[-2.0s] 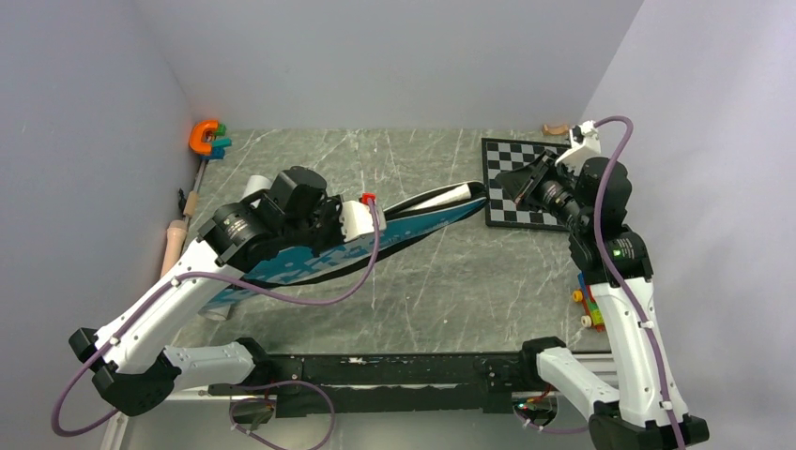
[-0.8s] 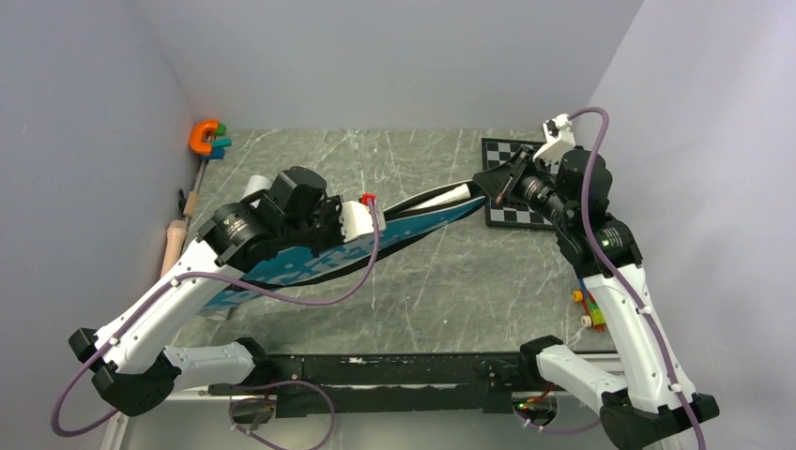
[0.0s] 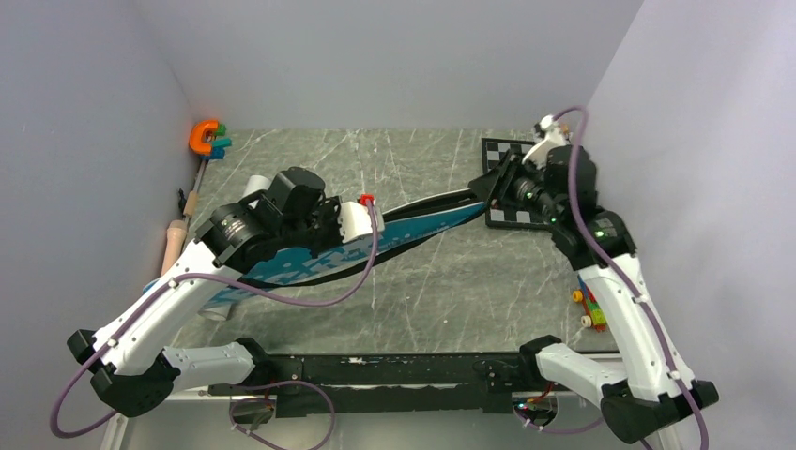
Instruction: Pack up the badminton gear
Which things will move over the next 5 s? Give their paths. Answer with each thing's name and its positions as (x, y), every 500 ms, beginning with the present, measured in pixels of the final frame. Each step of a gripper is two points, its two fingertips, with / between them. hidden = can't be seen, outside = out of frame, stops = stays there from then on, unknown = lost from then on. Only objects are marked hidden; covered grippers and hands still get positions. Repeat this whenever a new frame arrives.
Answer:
blue racket bag: (331, 249) (332, 249) (333, 249) (330, 253) (326, 257) (335, 253) (352, 247) (334, 260) (336, 261) stops
robot's left gripper: (347, 233)/(347, 233) (348, 231)/(348, 231) (356, 229)/(356, 229) (359, 234)/(359, 234) (360, 233)/(360, 233) (363, 235)/(363, 235) (379, 232)/(379, 232) (355, 241)/(355, 241) (352, 244)/(352, 244) (354, 245)/(354, 245) (382, 264)/(382, 264)
robot's right gripper: (471, 183)/(481, 185) (447, 208)/(460, 209) (393, 229)/(402, 226) (372, 225)/(378, 221) (368, 227)/(370, 225) (373, 230)/(373, 230) (409, 222)/(409, 222) (444, 207)/(444, 207) (493, 197)/(493, 197) (499, 204)/(500, 205) (521, 189)/(537, 199)

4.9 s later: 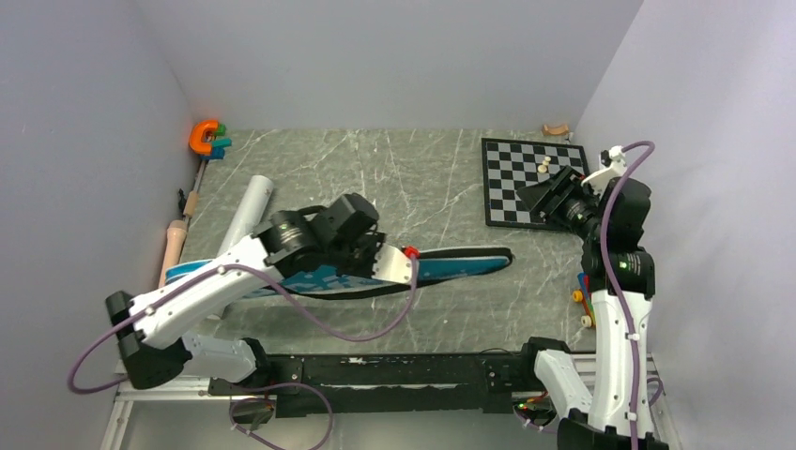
blue racket bag: (333, 266) (374, 262) (384, 256) (386, 249) (388, 242) stops
white shuttlecock tube: (238, 247) (238, 247) (238, 247) (238, 247) (238, 247) (238, 247) (238, 247) (239, 248) (262, 250) (301, 246) (355, 247)
robot's left gripper: (372, 260)/(372, 260) (413, 263)/(413, 263) (431, 254)/(429, 263) (418, 214)/(417, 246) (356, 181)/(368, 213) (238, 216)/(269, 233) (221, 244)/(254, 254) (226, 252)/(257, 262) (237, 267)/(255, 274) (274, 246)/(289, 260) (346, 251)/(354, 267)
robot's right gripper: (520, 190)/(536, 199) (515, 197)/(530, 207) (511, 201)/(526, 212) (504, 202)/(518, 212) (473, 209)/(492, 219) (449, 217)/(476, 227) (444, 212)/(474, 222) (447, 213)/(478, 223) (445, 207)/(475, 216) (458, 203)/(487, 212) (477, 214)/(508, 225)

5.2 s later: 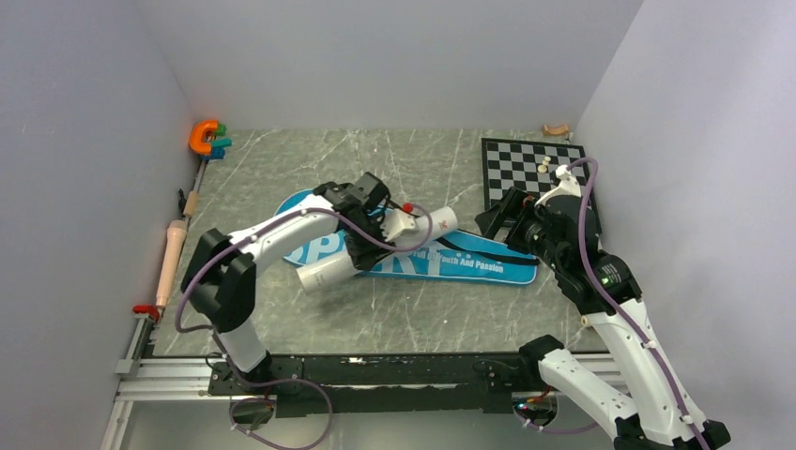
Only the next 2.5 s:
white shuttlecock tube: (378, 249) (395, 266) stops
robot's left gripper: (363, 252)/(369, 270) (373, 262)/(379, 294) (340, 201)/(359, 233) (245, 212)/(279, 217) (244, 222)/(278, 224) (254, 220)/(287, 226)
robot's right gripper: (479, 217)/(511, 229) (477, 216)/(510, 229) (482, 215)/(516, 229) (516, 219)/(553, 230) stops

